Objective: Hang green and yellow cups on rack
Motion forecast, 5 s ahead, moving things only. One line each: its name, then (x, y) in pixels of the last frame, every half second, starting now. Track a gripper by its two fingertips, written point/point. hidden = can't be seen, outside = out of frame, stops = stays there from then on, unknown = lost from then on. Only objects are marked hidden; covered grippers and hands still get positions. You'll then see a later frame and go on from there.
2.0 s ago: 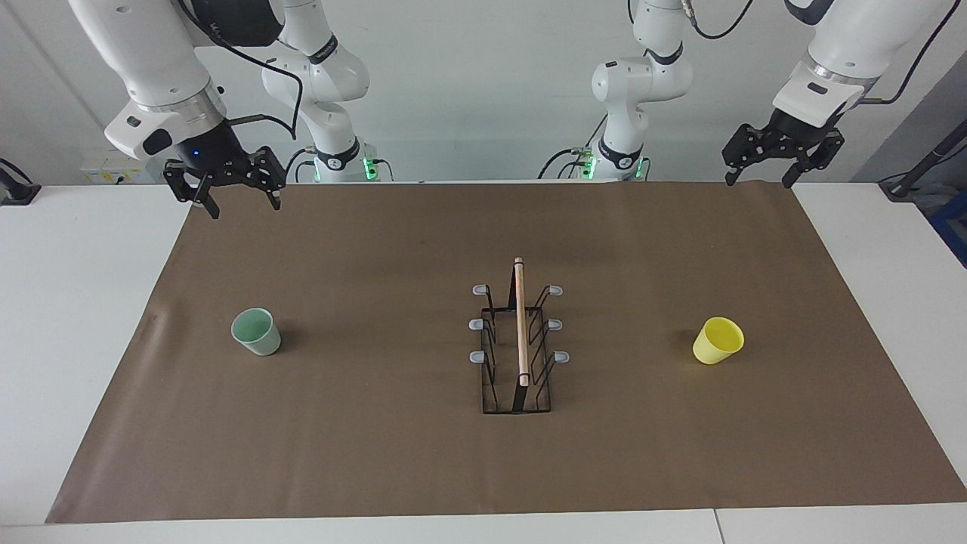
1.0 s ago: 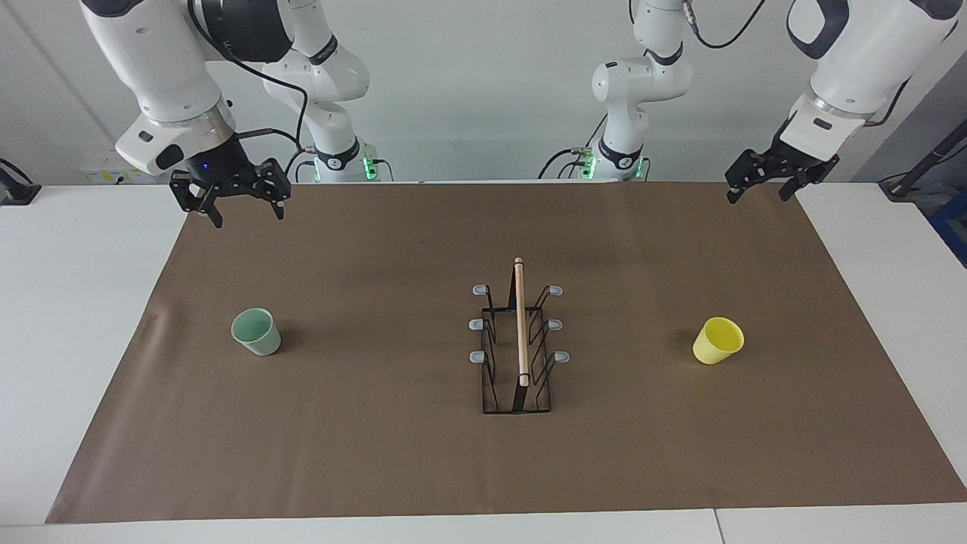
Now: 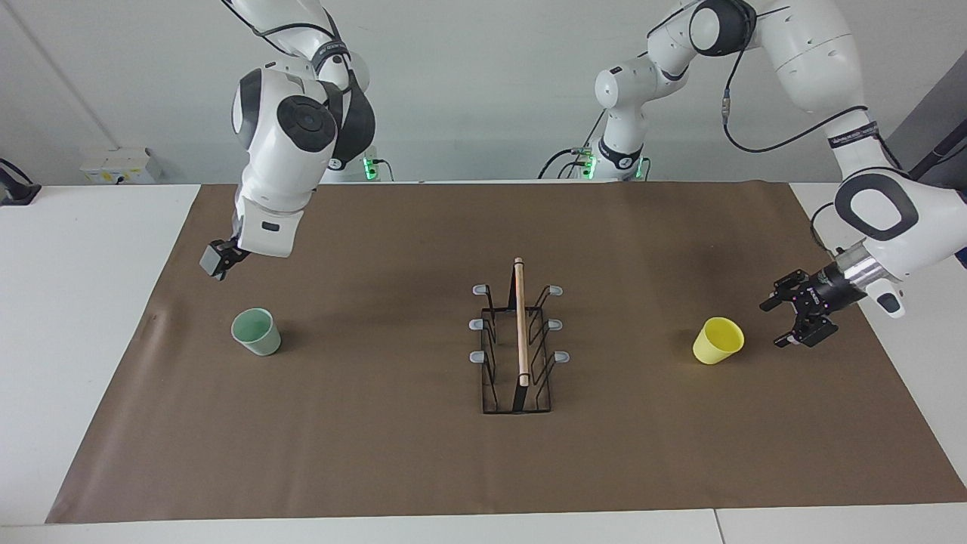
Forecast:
yellow cup: (718, 340) (718, 340) (718, 340) (718, 340) (718, 340) (718, 340) (716, 341) (715, 342) (706, 344) (696, 340) (692, 336)
robot's left gripper: (780, 343)/(766, 311) (764, 341)/(731, 310) (757, 345)/(721, 315) (748, 349)/(711, 321) (741, 354)/(704, 326) (741, 357)/(703, 329) (731, 359)/(701, 337) (726, 360)/(700, 341) (720, 363)/(697, 344) (709, 359)/(690, 338) (700, 357)/(684, 334)
robot's right gripper: (219, 274)/(263, 251) (221, 275)/(256, 247) (252, 317)/(273, 284) (281, 347)/(296, 314) (286, 357)/(302, 325) (277, 360)/(289, 326) (283, 364)/(282, 329) (278, 365)/(273, 330) (276, 364)/(271, 329) (265, 361)/(261, 325) (249, 356)/(249, 321)

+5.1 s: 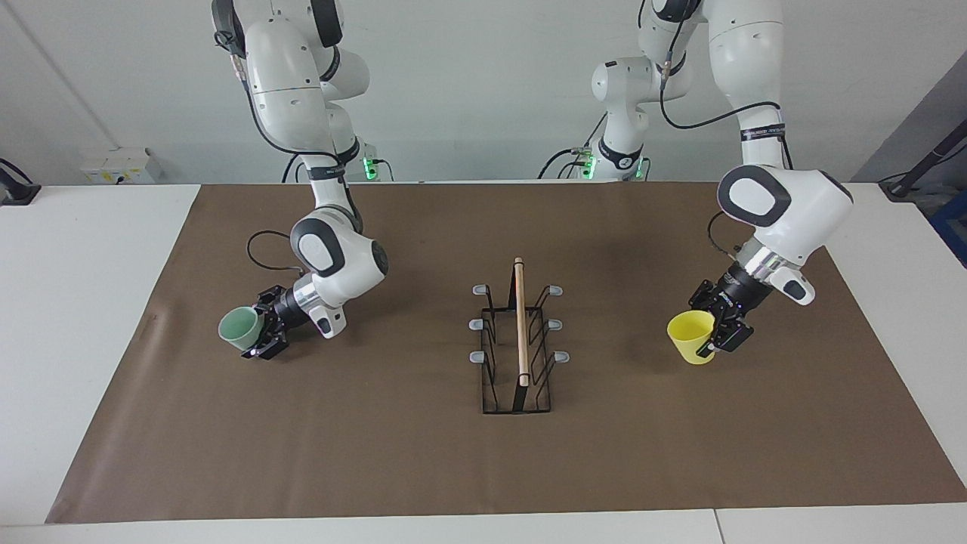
green cup: (242, 328) (228, 325) (229, 326) (236, 316) (264, 294) (307, 283) (353, 273) (386, 261) (398, 245) (417, 241) (446, 250)
yellow cup: (692, 335) (703, 326) (698, 317) (652, 303) (613, 283) (596, 297) (569, 287) (570, 285) (565, 282) (557, 289) (548, 303)
robot's left gripper: (703, 355)/(688, 333) (712, 346)/(703, 323) (704, 337)/(702, 313) (647, 322)/(652, 297) (608, 300)/(621, 276) (591, 315)/(608, 293) (561, 305)/(581, 285) (564, 302)/(584, 283) (556, 299)/(577, 280) (552, 298)/(573, 279) (544, 295)/(571, 271)
robot's right gripper: (244, 356)/(245, 321) (229, 353)/(231, 330) (231, 354)/(231, 332) (234, 350)/(237, 326) (275, 324)/(286, 302) (310, 313)/(329, 292) (352, 302)/(375, 280) (396, 293)/(418, 265) (410, 271)/(429, 240) (421, 260)/(439, 231) (450, 267)/(468, 241)

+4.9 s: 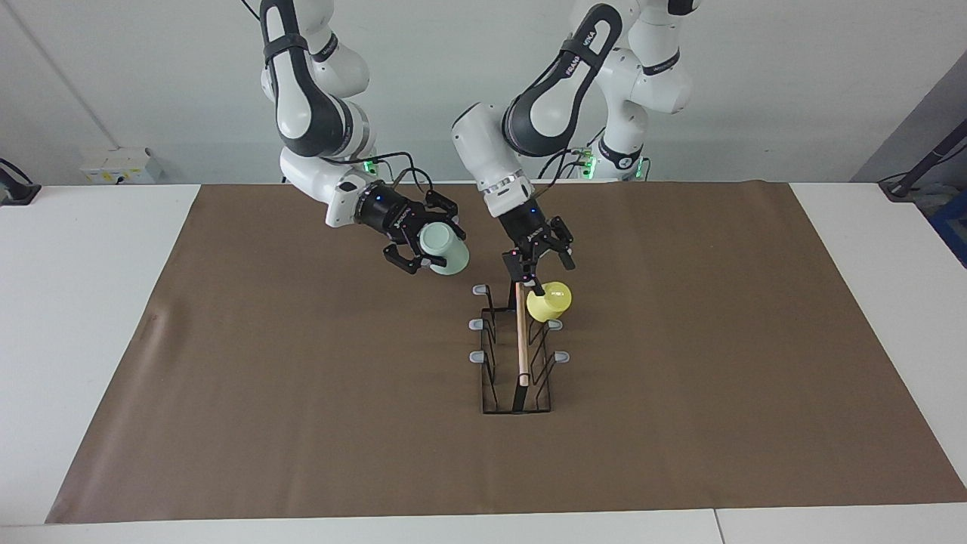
green cup: (444, 248) (455, 262) (464, 266) (478, 283) (486, 295) (483, 301) stops
robot's left gripper: (544, 295)/(571, 271) (561, 285)/(588, 261) (643, 262)/(667, 234) (712, 265)/(739, 241) (730, 255)/(768, 240) (725, 205)/(776, 203) (723, 191)/(775, 191) (725, 191)/(777, 192) (729, 192)/(780, 192) (720, 195)/(772, 196) (721, 194)/(773, 195)
robot's right gripper: (450, 265)/(468, 239) (462, 279)/(480, 255) (469, 283)/(488, 258) (488, 302)/(505, 278) (493, 308)/(510, 283) (474, 316)/(500, 282) (452, 287)/(485, 257) (397, 287)/(428, 264) (343, 293)/(365, 267) (325, 280)/(344, 244) (298, 259)/(333, 219)

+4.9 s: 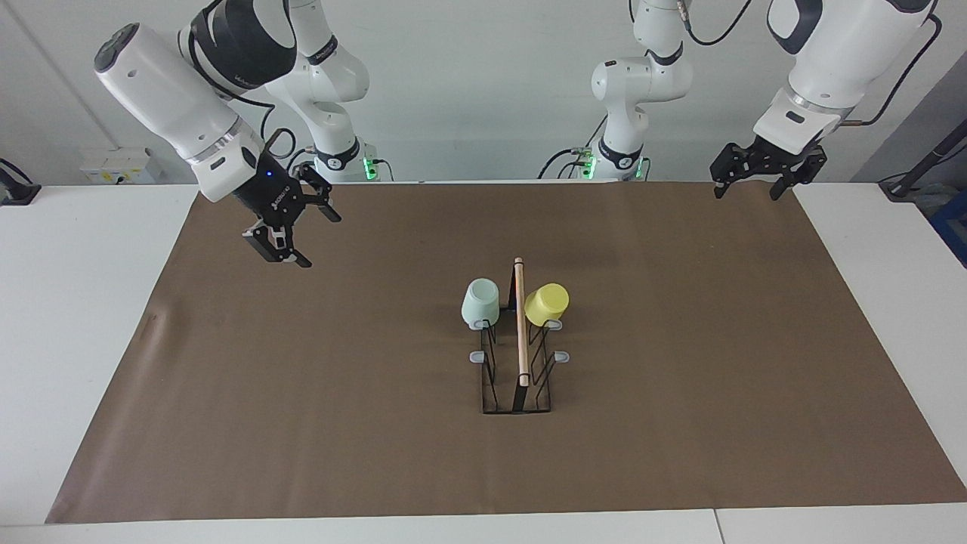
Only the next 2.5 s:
robot's right gripper: (310, 265)/(337, 223) (272, 250)/(319, 223) (236, 242)/(290, 226) (222, 226)/(279, 224) stops

